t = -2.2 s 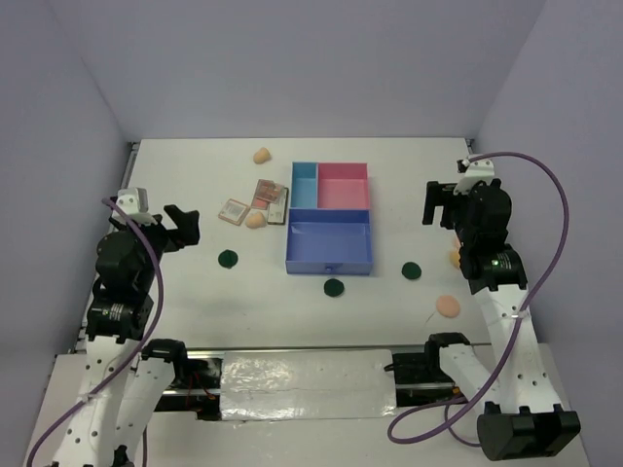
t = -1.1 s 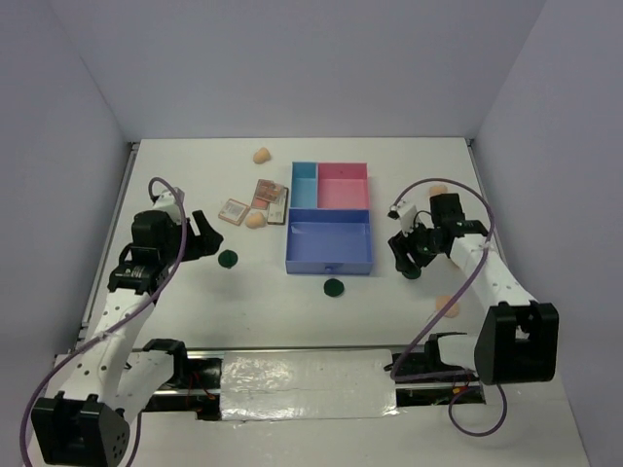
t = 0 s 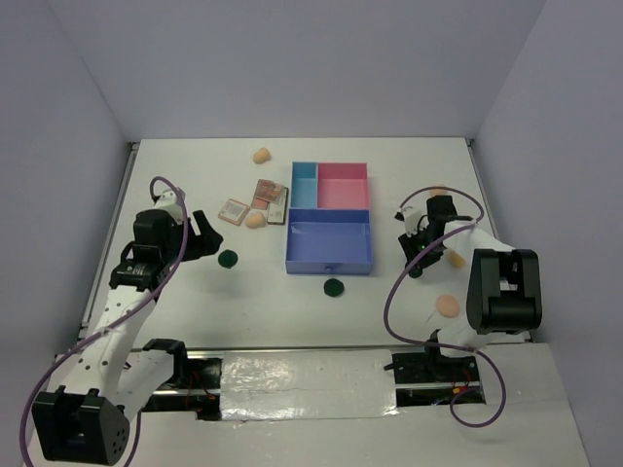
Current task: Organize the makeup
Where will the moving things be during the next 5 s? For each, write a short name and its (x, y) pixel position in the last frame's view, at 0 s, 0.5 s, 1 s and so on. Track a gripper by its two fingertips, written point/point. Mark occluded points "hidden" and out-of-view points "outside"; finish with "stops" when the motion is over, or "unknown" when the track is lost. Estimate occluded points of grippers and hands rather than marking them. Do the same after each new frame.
dark green round puff: (414, 270) (414, 264) (409, 244) (375, 244) (344, 249) stops
dark green round puff: (228, 259) (228, 259) (228, 259) (228, 259) (228, 259) (228, 259) (228, 259) (229, 257) (233, 249) (281, 237) (310, 231)
left gripper: (198, 211)/(222, 238) (196, 212)/(221, 238) (195, 213)/(220, 239) (198, 218)/(221, 246) (202, 225)/(223, 252) (211, 234)/(223, 253) (221, 250)/(231, 255) (226, 253)/(234, 254) (229, 246)/(235, 246) (275, 232)/(280, 238) (305, 223)/(307, 232)
right gripper: (410, 268)/(419, 270) (411, 262)/(419, 265) (409, 240)/(416, 245) (376, 239)/(383, 244) (346, 242)/(356, 245) (348, 232)/(368, 237) (359, 225)/(378, 233) (362, 225)/(382, 232) (364, 224)/(384, 232) (360, 226)/(384, 234) (359, 233)/(384, 241)

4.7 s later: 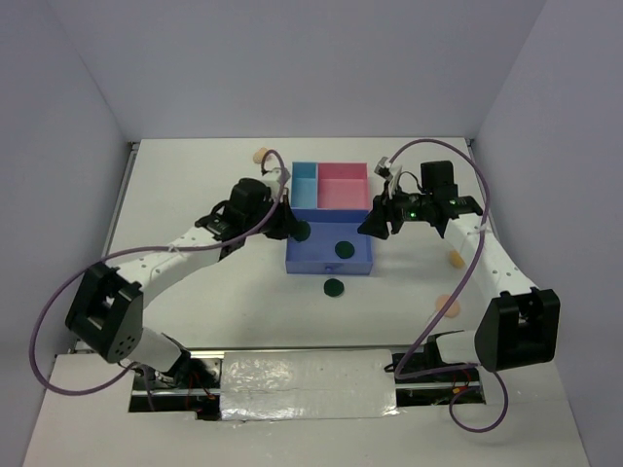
dark green round puff: (301, 231) (316, 231) (337, 239) (358, 260) hidden hidden hidden hidden hidden (358, 260) (358, 260)
dark green round puff: (334, 287) (334, 287) (334, 287) (334, 287) (334, 287) (334, 287) (334, 287) (333, 288) (320, 291) (317, 261) (315, 256)
left gripper: (295, 223)/(298, 232) (312, 223)/(314, 232) (325, 220)/(327, 232) (300, 199)/(308, 222) (244, 193)/(258, 223) (212, 211)/(226, 242) stops
right gripper: (358, 231)/(384, 238) (359, 234)/(385, 242) (359, 240)/(385, 248) (355, 265)/(372, 263) (343, 295)/(346, 278) (325, 303)/(327, 281) (322, 303)/(324, 280) (324, 301)/(323, 283) (323, 295)/(322, 286) (322, 264)/(321, 256) (321, 248)/(332, 247)

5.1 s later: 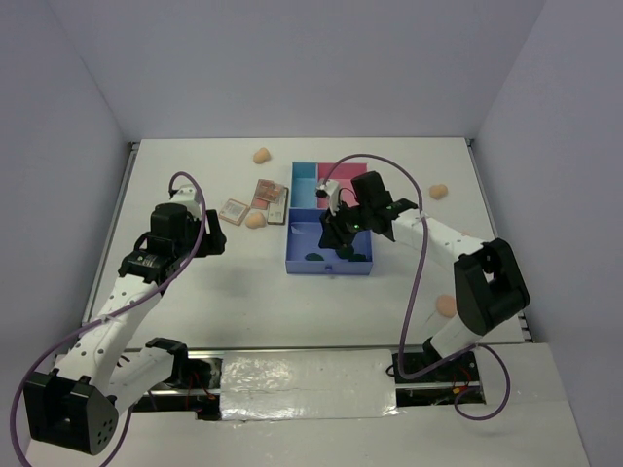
peach round puff: hidden hidden (463, 241) (463, 241) (463, 241) (462, 242) (455, 225) (416, 221) (372, 226) (344, 238) (342, 240)
right gripper: (320, 246)/(337, 248) (351, 224)/(368, 229) (402, 236)/(418, 238) (443, 244)/(462, 242) (452, 240)/(472, 237) (455, 240)/(466, 238) (450, 222)/(457, 220) (411, 218)/(418, 217) (367, 225)/(374, 224) (349, 235)/(367, 232) (362, 232)/(380, 233)

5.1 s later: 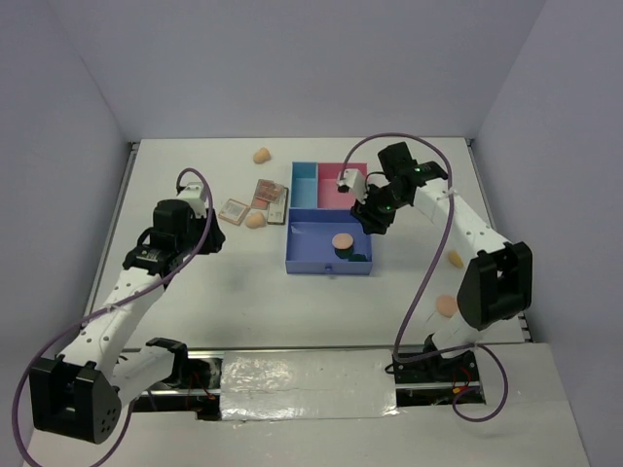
peach round puff: (448, 306) (448, 306) (448, 306) (448, 309) (443, 297) (425, 268) (383, 242) (359, 241) (349, 243) (347, 249) (350, 257)
left gripper: (212, 209)/(225, 238) (214, 206)/(232, 236) (206, 203)/(233, 233) (208, 207)/(235, 239) (209, 209)/(235, 241) (208, 211)/(234, 241) (205, 216)/(233, 244) (204, 219)/(231, 245) (205, 218)/(231, 244) (207, 217)/(233, 245) (217, 215)/(242, 244)
right gripper: (365, 232)/(383, 233) (374, 228)/(403, 251) (400, 268)/(429, 293) (419, 291)/(437, 309) (428, 289)/(438, 298) (418, 264)/(428, 267) (374, 237)/(383, 238) (350, 235)/(359, 236) (340, 236)/(352, 236) (340, 235)/(358, 233) (340, 228)/(360, 231)

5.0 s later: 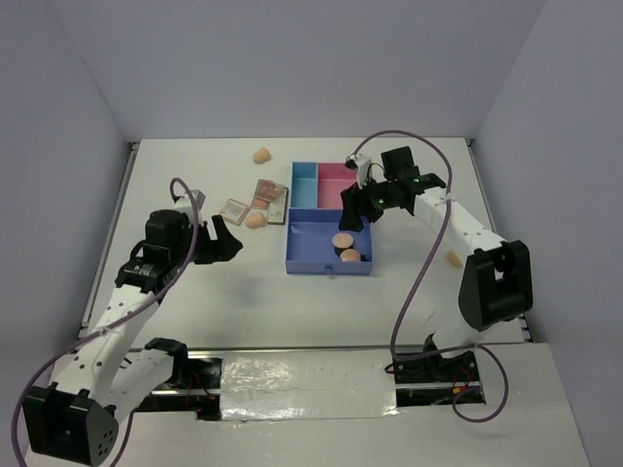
beige makeup sponge: (255, 220) (255, 220) (255, 220) (255, 220) (257, 215) (272, 194) (309, 172) (343, 180) (350, 194) (339, 192) (340, 192)
left gripper: (216, 216)/(241, 245) (237, 198)/(250, 231) (262, 193)/(258, 224) (272, 197)/(260, 220) (265, 202)/(258, 217) (271, 185)/(271, 198) (301, 161)/(310, 172) (327, 158)/(341, 175) (323, 146)/(346, 176) (284, 145)/(310, 175) (223, 150)/(251, 177)
right gripper: (340, 229)/(360, 231) (341, 226)/(367, 233) (348, 225)/(376, 233) (355, 221)/(383, 230) (360, 216)/(388, 226) (368, 209)/(395, 221) (378, 200)/(402, 214) (385, 197)/(408, 212) (389, 197)/(411, 212) (394, 203)/(413, 216) (400, 212)/(415, 221)

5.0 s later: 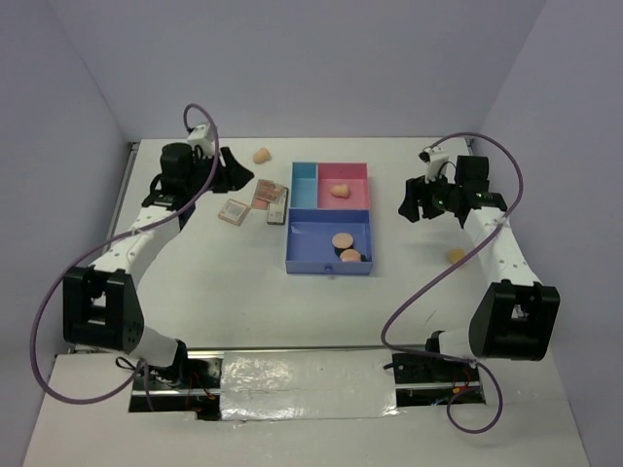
orange teardrop makeup sponge: (457, 258) (457, 258) (457, 258) (457, 258) (451, 249) (437, 227) (378, 176) (351, 186) (348, 191) (340, 201) (328, 203)
left gripper: (225, 148)/(253, 175) (200, 175)/(227, 201) (188, 183)/(215, 207) (182, 185)/(210, 208) (182, 185)/(211, 208) (183, 186)/(212, 207) (183, 189)/(210, 210) stops
right gripper: (399, 211)/(415, 221) (416, 224)/(433, 230) (435, 236)/(461, 241) (445, 249)/(468, 252) (444, 245)/(458, 245) (432, 224)/(442, 223) (373, 175)/(385, 176) (346, 185)/(358, 185) (347, 185)/(363, 185) (355, 185)/(371, 185) (416, 178)/(435, 178)

